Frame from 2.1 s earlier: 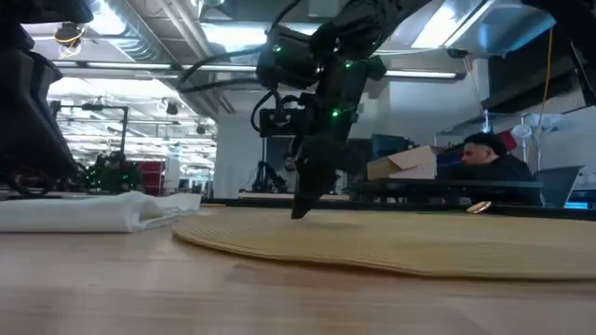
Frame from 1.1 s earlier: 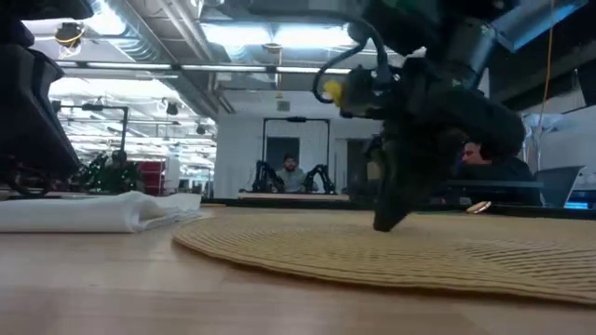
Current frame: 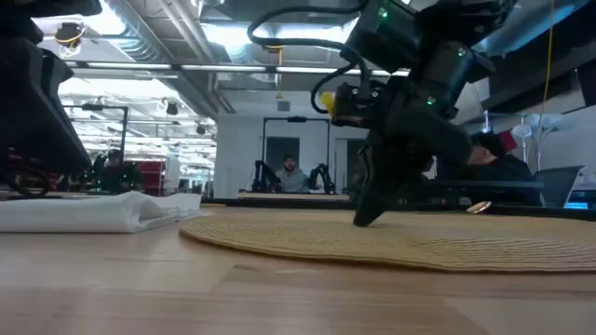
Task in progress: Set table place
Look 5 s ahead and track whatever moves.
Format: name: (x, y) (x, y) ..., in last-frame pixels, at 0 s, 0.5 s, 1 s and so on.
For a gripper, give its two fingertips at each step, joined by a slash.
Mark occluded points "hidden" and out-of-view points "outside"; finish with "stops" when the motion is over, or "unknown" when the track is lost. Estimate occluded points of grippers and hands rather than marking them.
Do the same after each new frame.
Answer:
round woven placemat: (403, 238) (403, 238) (400, 238) (397, 238) (394, 237) stops
left gripper: (91, 165)/(85, 167) (107, 172)/(100, 175) (126, 184)/(118, 185) (144, 195)/(136, 196) (163, 207)/(154, 207) (174, 204)/(165, 205) (167, 207)/(159, 208) (171, 208)/(164, 208) (170, 207)/(163, 207) (165, 187)/(159, 188) (135, 125)/(129, 128)
right gripper: (354, 223)/(363, 226) (354, 223)/(363, 226) (351, 223)/(361, 226) (349, 223)/(358, 226) (346, 223)/(356, 226) (346, 223)/(356, 226) (346, 223)/(355, 226) (345, 223)/(354, 226) (342, 223)/(351, 226) (341, 214)/(349, 217) (335, 170)/(341, 174)

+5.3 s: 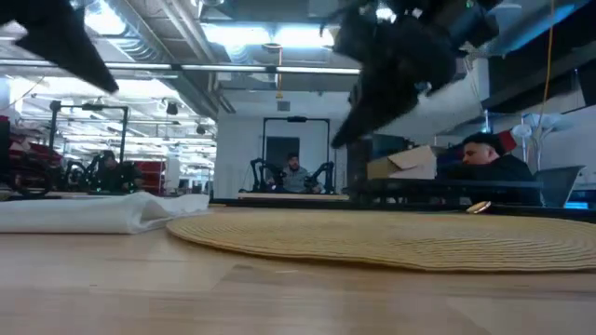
floral patterned plate: hidden hidden hidden hidden hidden hidden hidden hidden (150, 191) (184, 180) (203, 171)
left gripper: (117, 88)/(112, 92) (110, 56)/(105, 61) (131, 94)/(127, 99) (168, 138)/(163, 141) (149, 167)/(143, 169) (136, 199)/(116, 197) (128, 202)/(82, 193) (132, 200)/(115, 197) (164, 185)/(160, 181) (200, 161)/(197, 156) (221, 140)/(219, 136)
right gripper: (332, 143)/(336, 148) (292, 63)/(295, 72) (327, 50)/(332, 59) (325, 48)/(330, 58) (308, 52)/(311, 61) (308, 55)/(311, 64) (308, 56)/(311, 65) (308, 56)/(311, 65) (308, 59)/(311, 68) (313, 79)/(317, 88) (330, 126)/(335, 132)

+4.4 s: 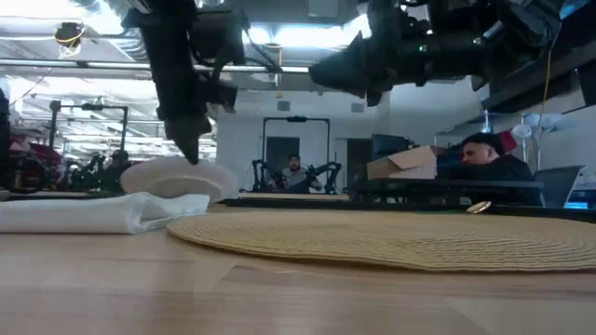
floral patterned plate: (180, 181) (199, 173) (218, 178) (238, 204) stops
left gripper: (196, 165)/(193, 160) (217, 144)/(214, 140) (243, 123)/(239, 118) (275, 99)/(270, 96) (258, 120)/(254, 117) (249, 149)/(244, 148) (262, 140)/(256, 142) (238, 145)/(234, 150) (214, 171)/(208, 176) (200, 191)/(183, 196) (196, 191)/(180, 198)
right gripper: (309, 70)/(313, 79) (327, 117)/(331, 123) (345, 143)/(350, 147) (366, 137)/(371, 141) (357, 140)/(361, 145) (359, 143)/(364, 148) (358, 152)/(363, 157) (330, 165)/(336, 172) (316, 176)/(327, 187) (316, 176)/(327, 189) (307, 184)/(324, 197)

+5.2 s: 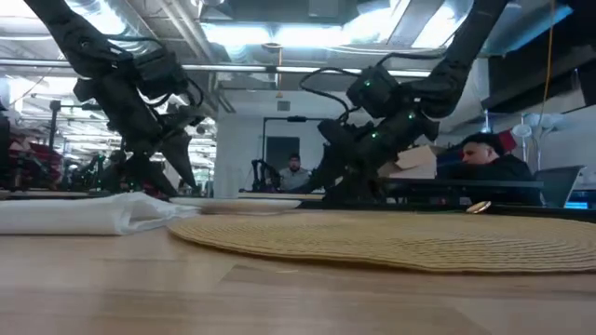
left gripper: (196, 191)/(180, 198) (205, 173)/(190, 187) (190, 178)/(169, 190) (174, 182)/(149, 193) (184, 184)/(167, 198) (182, 187)/(167, 200) (180, 193)/(169, 201) (178, 196)/(167, 202) (178, 191)/(159, 201) stops
right gripper: (304, 188)/(322, 201) (304, 186)/(319, 201) (303, 185)/(317, 201) (303, 184)/(316, 200) (295, 188)/(306, 204) (285, 192)/(293, 207) (284, 195)/(288, 207) stops

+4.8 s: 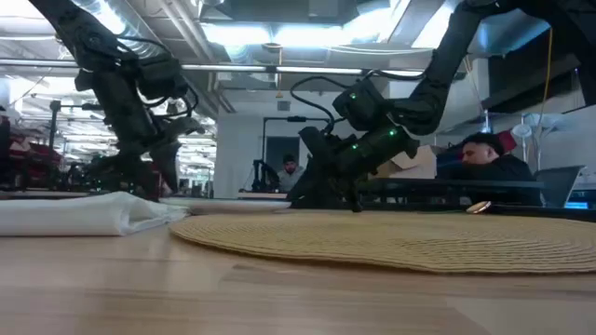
round woven placemat: (395, 239) (395, 239) (399, 240) (399, 240) (403, 241) (408, 243) (411, 244) (411, 244) (412, 247) (415, 252) (415, 252)
floral patterned plate: (224, 206) (224, 206) (227, 206) (230, 204) (235, 201) (240, 198) (243, 194) (240, 191) (248, 187) (271, 173) (275, 163)
left gripper: (175, 193)/(158, 202) (177, 194)/(163, 204) (177, 198)/(167, 204) (177, 196)/(171, 201) (181, 192)/(175, 197) (184, 188)/(179, 192) (187, 183)/(181, 187) (183, 183)/(177, 186) (194, 170)/(189, 174) (230, 135)/(223, 139) (231, 132)/(225, 136)
right gripper: (286, 198)/(289, 207) (286, 198)/(289, 207) (288, 199)/(291, 207) (291, 200)/(293, 207) (295, 197)/(297, 203) (298, 195)/(302, 200) (300, 191)/(304, 196) (296, 182)/(301, 187) (306, 184)/(310, 190) (331, 196)/(335, 201) (342, 190)/(347, 194)

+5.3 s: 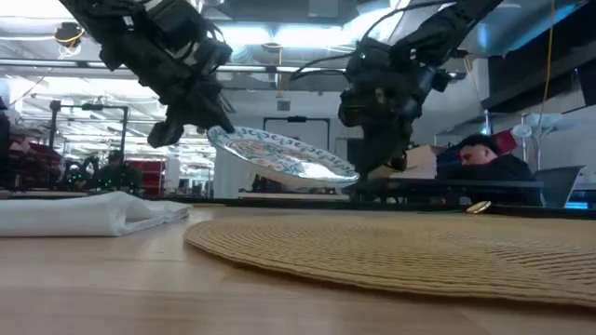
floral patterned plate: (282, 157) (297, 157) (331, 143) (380, 170) (413, 178) (418, 197) (426, 197) (428, 207) (427, 213) (426, 219) (426, 224)
left gripper: (233, 131)/(226, 135) (243, 133)/(236, 137) (261, 125)/(253, 129) (295, 139)/(286, 142) (319, 143)/(308, 148) (328, 156)/(318, 161) (332, 154)/(321, 159) (328, 175)/(318, 180) (330, 172)/(318, 181) (332, 169)/(319, 182) (333, 167)/(319, 183)
right gripper: (356, 175)/(361, 179) (388, 167)/(394, 171) (436, 139)/(443, 142) (485, 152)/(495, 154) (510, 160)/(520, 163) stops

